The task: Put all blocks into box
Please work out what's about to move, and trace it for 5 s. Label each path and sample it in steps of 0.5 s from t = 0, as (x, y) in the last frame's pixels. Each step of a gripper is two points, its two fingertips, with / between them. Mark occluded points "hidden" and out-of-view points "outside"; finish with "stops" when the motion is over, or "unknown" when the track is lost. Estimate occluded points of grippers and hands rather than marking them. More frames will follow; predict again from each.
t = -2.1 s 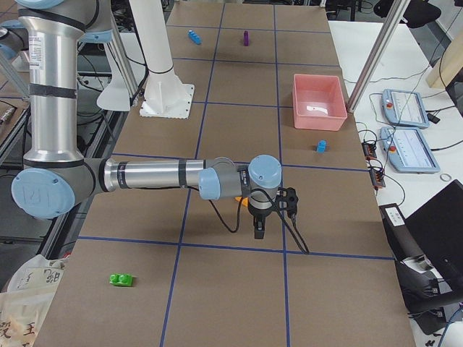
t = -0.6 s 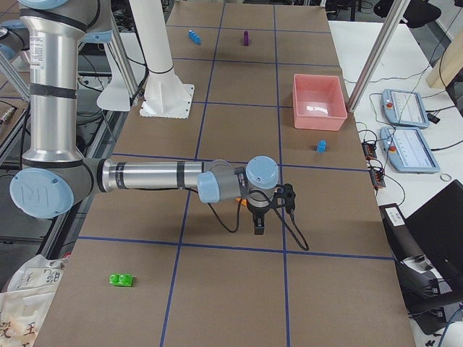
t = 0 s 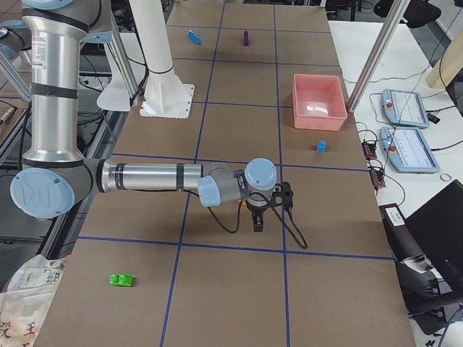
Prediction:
orange block: (244, 200) (244, 200) (244, 200) (244, 200) (244, 200) (244, 200) (243, 200) (248, 189) (264, 164) (303, 112) (313, 101)
robot's left gripper: outside/(259, 5) (261, 4)/(259, 8) (261, 6)/(259, 10) (262, 6)/(259, 10) (262, 6)/(259, 10) (262, 6)/(259, 10) (263, 7)/(260, 11) (262, 15)/(260, 19) (256, 26)/(253, 30) (255, 27)/(246, 30) (255, 32)/(243, 34)
robot's right gripper: (255, 202)/(257, 225) (255, 193)/(255, 215) (253, 182)/(248, 201) (249, 180)/(244, 196) (248, 184)/(243, 199) (247, 192)/(241, 206) (246, 196)/(243, 203) (255, 176)/(253, 182) (284, 135)/(283, 141) (309, 103)/(307, 108) (316, 97)/(314, 101)

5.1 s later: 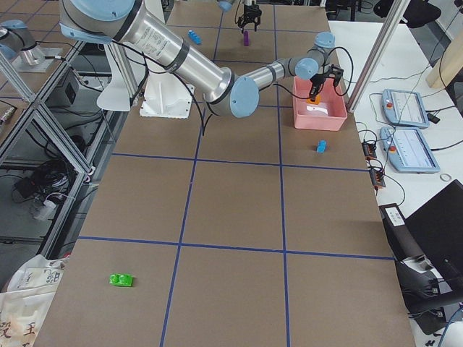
orange block: (313, 100) (307, 109) (305, 113) (305, 113) hidden hidden hidden hidden hidden hidden hidden
purple block: (246, 38) (246, 38) (249, 37) (255, 37) (276, 41) (294, 50) (302, 63) (307, 76) (308, 87) (306, 95) (306, 97)
small blue block: (321, 146) (321, 146) (321, 146) (321, 146) (321, 146) (321, 146) (321, 146) (321, 146) (323, 145) (328, 142) (324, 122)
robot's left gripper: (254, 34)/(242, 35) (251, 38)/(240, 39) (248, 39)/(241, 40) (254, 38)/(250, 39) (274, 41)/(271, 42) (294, 50)/(293, 52) (301, 67)/(301, 70) (306, 80)/(305, 83) (308, 77)/(308, 84) (301, 66)/(300, 72) (279, 50)/(276, 55)
robot's right gripper: (315, 97)/(312, 102) (314, 93)/(310, 104) (323, 91)/(318, 104) (321, 104)/(316, 119) (321, 129)/(317, 144) (323, 137)/(321, 151) (325, 137)/(323, 150) (322, 139)/(320, 152) (321, 141)/(319, 153) (327, 140)/(326, 146) (341, 107)/(340, 112)

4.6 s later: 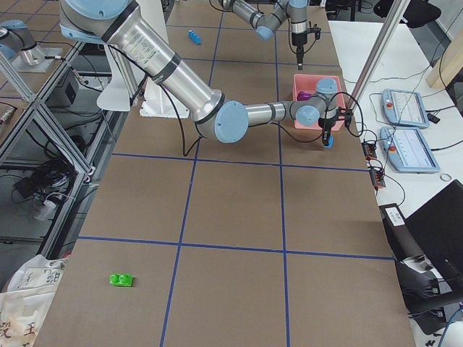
small blue block: (328, 142) (323, 118) (318, 95) (307, 104) (306, 105) (306, 105) (306, 105) hidden hidden hidden (306, 105)
long blue block: (195, 37) (195, 37) (195, 37) (195, 37) (195, 37) (195, 37) (195, 37) (195, 37) (195, 38) (208, 38) (224, 40)
robot's left gripper: (298, 63)/(297, 69) (275, 47)/(271, 52) (255, 34)/(249, 39) (233, 28)/(225, 32) (217, 34)/(208, 37) (206, 38)/(196, 40) (200, 37)/(189, 40) (197, 38)/(187, 40) (194, 39)/(190, 40) (201, 37)/(197, 38) (224, 43)/(221, 44)
robot's right gripper: (330, 137)/(329, 142) (339, 102)/(337, 107) (318, 94)/(316, 100) (314, 82)/(309, 95) (320, 77)/(314, 91) (319, 82)/(314, 96) (320, 84)/(315, 98) (315, 110)/(311, 127) (284, 150)/(280, 169) (245, 193)/(241, 215) (194, 230)/(188, 254)

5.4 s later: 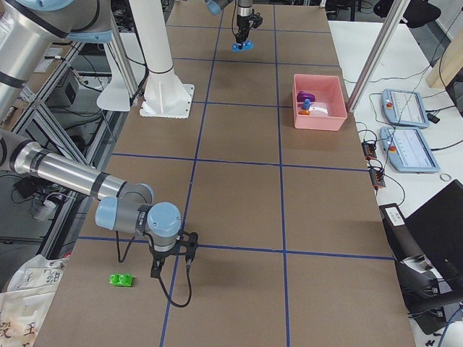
long blue block: (242, 46) (255, 49) (268, 51) (281, 53) (283, 53) (283, 52) (284, 51) (294, 53) (302, 66) (309, 80) (315, 91)
green block: (121, 280) (121, 280) (121, 280) (121, 280) (122, 280) (123, 279) (124, 279) (206, 242) (252, 194) (288, 140) (313, 101)
robot's left gripper: (248, 50)/(246, 53) (272, 54)/(270, 57) (279, 55)/(277, 57) (281, 55)/(280, 58) (282, 55)/(280, 58) (282, 54)/(281, 57) (284, 53)/(282, 55) (295, 55)/(293, 58) (307, 69)/(306, 72) (310, 71)/(309, 76) (314, 64)/(312, 72)
robot's right gripper: (156, 250)/(149, 276) (133, 266)/(125, 292) (131, 267)/(120, 293) (129, 265)/(118, 291) (126, 268)/(115, 294) (125, 273)/(118, 290) (135, 263)/(132, 273) (211, 232)/(209, 241) (289, 169)/(288, 177) (310, 119)/(309, 125) (318, 93)/(315, 98)

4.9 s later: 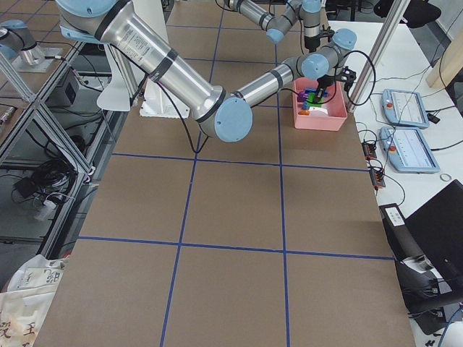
green block: (315, 100) (310, 103) (305, 106) stops
robot's left gripper: (313, 65)/(312, 73) (315, 62)/(313, 70) (308, 55)/(306, 62) (299, 39)/(294, 45) (293, 21)/(287, 27) (284, 3)/(280, 8) outside outside outside stops
robot's right gripper: (316, 98)/(314, 103) (316, 89)/(313, 94) (311, 89)/(305, 101) (321, 106)/(315, 122) (321, 147)/(317, 167) (307, 192)/(307, 216) (292, 209)/(294, 234) (279, 212)/(281, 237) (272, 213)/(273, 238) stops

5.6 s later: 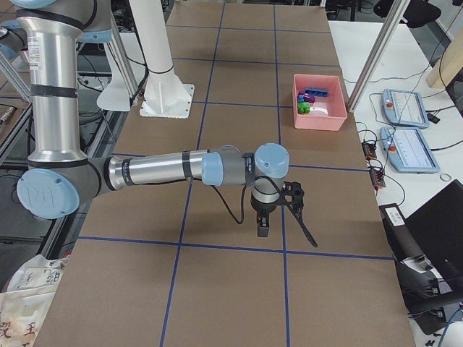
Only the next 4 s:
robot's right gripper: (260, 208)/(261, 233) (258, 201)/(260, 225) (259, 196)/(263, 219) (258, 193)/(261, 217) (254, 198)/(257, 221) (249, 202)/(251, 226) (248, 202)/(249, 226) (246, 203)/(247, 228) (245, 205)/(245, 230)

